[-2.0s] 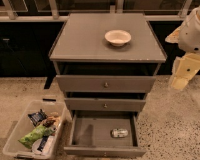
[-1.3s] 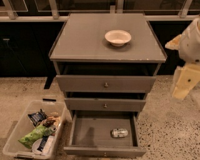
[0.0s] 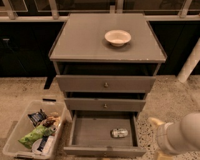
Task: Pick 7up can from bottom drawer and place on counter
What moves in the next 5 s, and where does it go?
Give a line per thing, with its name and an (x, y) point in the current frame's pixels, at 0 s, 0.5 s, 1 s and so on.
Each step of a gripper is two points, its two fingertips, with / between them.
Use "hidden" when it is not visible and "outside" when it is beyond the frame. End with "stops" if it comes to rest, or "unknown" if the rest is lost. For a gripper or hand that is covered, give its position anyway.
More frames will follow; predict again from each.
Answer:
robot gripper: (149, 119)/(157, 159) (143, 139)/(149, 159) (142, 146)/(147, 159) (142, 145)/(147, 159) (142, 133)/(145, 159) (134, 118)/(136, 148) (132, 110)/(134, 140) (130, 110)/(132, 140) (123, 113)/(127, 140) (118, 113)/(123, 138) (116, 116)/(120, 139)

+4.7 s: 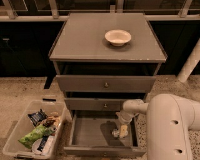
silver-green 7up can: (120, 133) (120, 133) (120, 133) (120, 133) (120, 133) (120, 134) (120, 135) (121, 133) (122, 127) (124, 120) (125, 117)
robot gripper: (117, 113)/(121, 138) (116, 117)/(120, 140) (116, 121)/(119, 143) (115, 124)/(118, 145) (115, 126)/(117, 144) (115, 127)/(116, 143) (115, 129)/(116, 141) (115, 128)/(116, 139) (116, 122)/(118, 132) (117, 116)/(119, 126) (119, 113)/(120, 123)

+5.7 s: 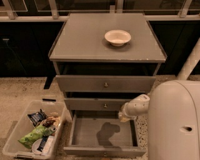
silver-green 7up can: (127, 116) (135, 111) (142, 106) (150, 97) (151, 91) (154, 72) (159, 54) (162, 42) (154, 43) (151, 31) (150, 21)
robot gripper: (120, 111)/(122, 122) (128, 104)/(129, 117) (136, 98)/(136, 112) (142, 88)/(142, 104) (144, 82)/(143, 98) (147, 62)/(146, 81) (151, 43)/(150, 64) (152, 31)/(152, 53) (146, 32)/(146, 52) (143, 21)/(145, 39) (142, 11)/(146, 30)

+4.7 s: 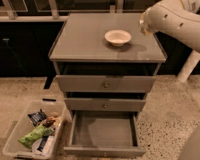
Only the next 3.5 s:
silver-green 7up can: (151, 27) (150, 21) (149, 31) (148, 42) (146, 43) stops
robot gripper: (142, 17)/(145, 35) (142, 11)/(146, 30) (142, 22)/(146, 39) (142, 32)/(146, 48) (140, 33)/(145, 49) stops

